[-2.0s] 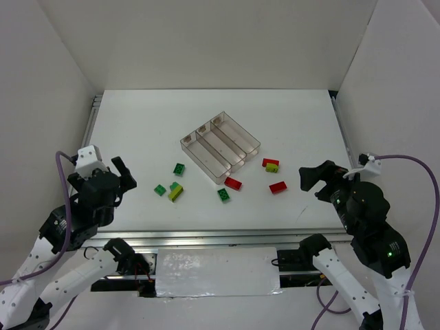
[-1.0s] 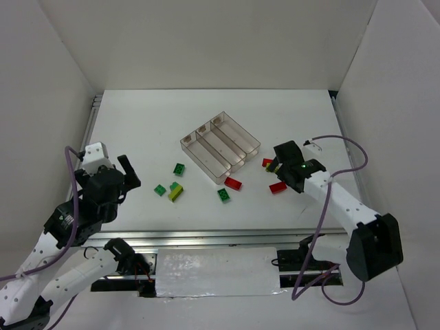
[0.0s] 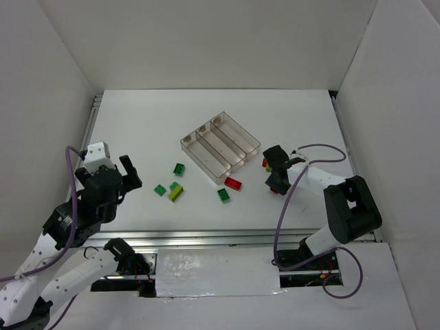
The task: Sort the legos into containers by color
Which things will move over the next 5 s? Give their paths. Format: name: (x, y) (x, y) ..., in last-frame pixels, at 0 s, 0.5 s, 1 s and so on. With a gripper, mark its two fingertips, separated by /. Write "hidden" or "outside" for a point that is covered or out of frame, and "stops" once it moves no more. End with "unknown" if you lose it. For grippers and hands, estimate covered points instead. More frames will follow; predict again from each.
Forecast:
red lego brick: (278, 187) (254, 140) (236, 129) (237, 137) stops
red lego brick: (233, 184) (233, 184) (233, 184) (233, 184) (233, 184) (233, 184) (233, 184) (234, 183) (236, 179) (239, 164) hidden
robot's left gripper: (107, 176)/(134, 168) (108, 175)/(135, 168) (114, 174)/(141, 168) (117, 174)/(144, 169) (116, 173)/(143, 169) (117, 174)/(144, 169) stops
robot's right gripper: (273, 186)/(280, 191) (248, 145)/(256, 147) (230, 130)/(237, 129) (226, 136)/(246, 134) (233, 175)/(250, 170) (233, 183)/(249, 178) (229, 183)/(243, 178) (232, 188)/(242, 184) (236, 187)/(243, 184) (235, 153)/(243, 151) (243, 134)/(251, 131)

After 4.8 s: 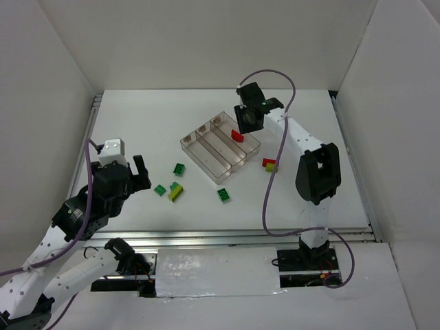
red lego brick: (270, 163) (270, 163) (270, 163) (270, 163) (271, 163) (274, 161) (251, 161) (226, 164) (220, 162) (227, 155) (236, 148)
short lime lego brick: (272, 168) (272, 168) (272, 168) (272, 168) (272, 168) (274, 166) (251, 168) (227, 172) (221, 170) (227, 164) (236, 157)
robot's left gripper: (119, 173)/(146, 170) (120, 173)/(148, 169) (121, 173)/(148, 169) (121, 173)/(148, 170) (121, 173)/(148, 170) (125, 174)/(151, 171) (191, 179)/(208, 184) (218, 172)/(232, 183) (219, 170)/(226, 175) (215, 173)/(221, 177) (207, 179)/(213, 183)
robot's right gripper: (242, 133)/(250, 131) (238, 134)/(253, 129) (262, 151)/(283, 152) (266, 158)/(287, 163) (264, 159)/(282, 163) (266, 161)/(281, 166) (249, 150)/(262, 159) (223, 160)/(236, 169) (221, 157)/(233, 166) (221, 155)/(233, 165) (236, 143)/(248, 153)

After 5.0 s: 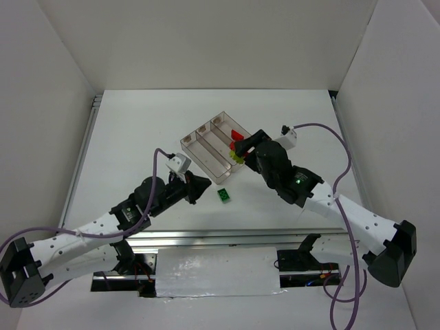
red lego brick: (236, 148) (220, 157) (220, 154) (225, 147) (230, 136) (234, 132) (234, 138) (234, 138) (234, 138) (234, 138) hidden
short lime lego brick: (236, 157) (221, 166) (213, 168) (204, 170) (193, 171) (187, 171) hidden hidden (218, 142) (218, 142) hidden
robot's left gripper: (209, 180)/(211, 181) (208, 170)/(225, 182) (213, 168)/(220, 172) (204, 170)/(212, 175) (187, 178)/(196, 181) (191, 166)/(200, 168) (214, 136)/(222, 136) (207, 139)/(227, 138) (165, 140)/(188, 136) (137, 178)/(162, 175) (136, 180)/(160, 178)
robot's right gripper: (236, 143)/(249, 153) (219, 152)/(232, 160) (211, 155)/(223, 162) (228, 141)/(240, 150) (229, 122)/(242, 130) (231, 121)/(250, 131) (248, 140)/(268, 149) (246, 157)/(265, 163) (210, 196)/(231, 189) (218, 197)/(228, 192) (207, 189)/(214, 185)

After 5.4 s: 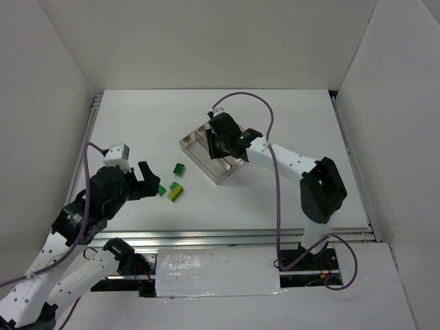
green lego brick: (179, 169) (179, 169) (179, 169) (179, 169) (178, 169) (177, 170) hidden hidden hidden hidden (202, 157)
robot's left gripper: (134, 180)/(159, 178) (132, 180)/(157, 177) (128, 180)/(152, 176) (127, 180)/(152, 176) (126, 180)/(150, 176) (126, 180)/(150, 175) (133, 181)/(156, 172) (147, 179)/(169, 171) (149, 186)/(166, 174) (150, 193)/(165, 182) (154, 178)/(161, 173)
robot's right gripper: (210, 154)/(218, 152) (201, 153)/(222, 147) (168, 156)/(191, 154) (174, 167)/(193, 166) (174, 171)/(182, 171) (174, 157)/(183, 156) (204, 151)/(214, 150) (204, 154)/(224, 152) (203, 168)/(224, 165) (203, 172)/(224, 169) (205, 175)/(225, 172)

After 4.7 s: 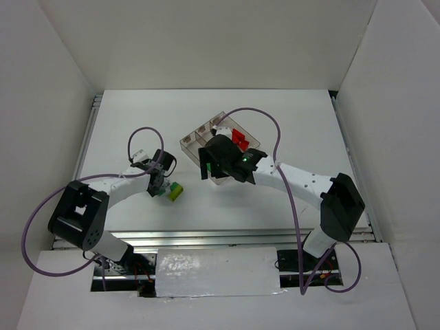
small green lego brick: (159, 190) hidden (200, 148) stops
small green lego brick: (174, 186) (174, 186) (174, 186) (174, 186) (174, 186) hidden hidden hidden (203, 187) (214, 199) hidden
long lime lego brick: (175, 193) (175, 193) (175, 193) (175, 193) (175, 193) (175, 193) (176, 194) (181, 191) hidden (213, 203) (215, 202)
robot's left gripper: (155, 190)/(161, 186) (163, 155)/(170, 149) (190, 140)/(200, 134) (176, 144)/(196, 134) (159, 185)/(180, 178) (165, 184)/(187, 182) (172, 188)/(186, 188) (178, 186)/(190, 186) (200, 187)/(209, 194) (213, 196)/(220, 208) (221, 195)/(227, 209)
robot's right gripper: (203, 172)/(223, 169) (211, 172)/(232, 171) (230, 168)/(250, 170) (228, 174)/(249, 175) (216, 186)/(236, 185) (206, 196)/(226, 193) (207, 199)/(227, 195) (211, 197)/(231, 195) (213, 178)/(230, 180) (214, 188)/(229, 189) (215, 203)/(224, 202)

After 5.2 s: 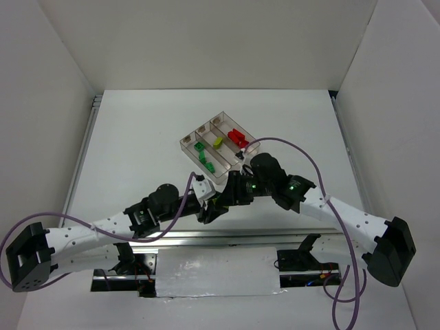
small green lego brick: hidden (220, 192) (234, 182) (236, 187) (237, 193) (237, 197) (237, 198) (232, 193) (224, 182) (215, 172) (212, 167)
long lime lego brick: (216, 202) (216, 196) (228, 185) (228, 191) (229, 198) (229, 203) (229, 203) (219, 198) (201, 188) (182, 178) (176, 171)
robot's left gripper: (222, 195)/(228, 209) (214, 183)/(229, 201) (208, 177)/(223, 188) (219, 188)/(228, 201) (225, 194)/(228, 202) (225, 196)/(228, 204) (223, 196)/(226, 204) (219, 194)/(223, 201) (187, 189)/(195, 192) (164, 179)/(174, 180) (170, 154)/(180, 152)
robot's right gripper: (216, 204)/(222, 203) (216, 195)/(221, 195) (229, 186)/(233, 183) (230, 197)/(231, 190) (229, 203)/(229, 193) (231, 203)/(232, 194) (234, 200)/(235, 193) (236, 185)/(239, 180) (215, 145)/(222, 144) (205, 153)/(215, 153) (213, 150)/(233, 151)

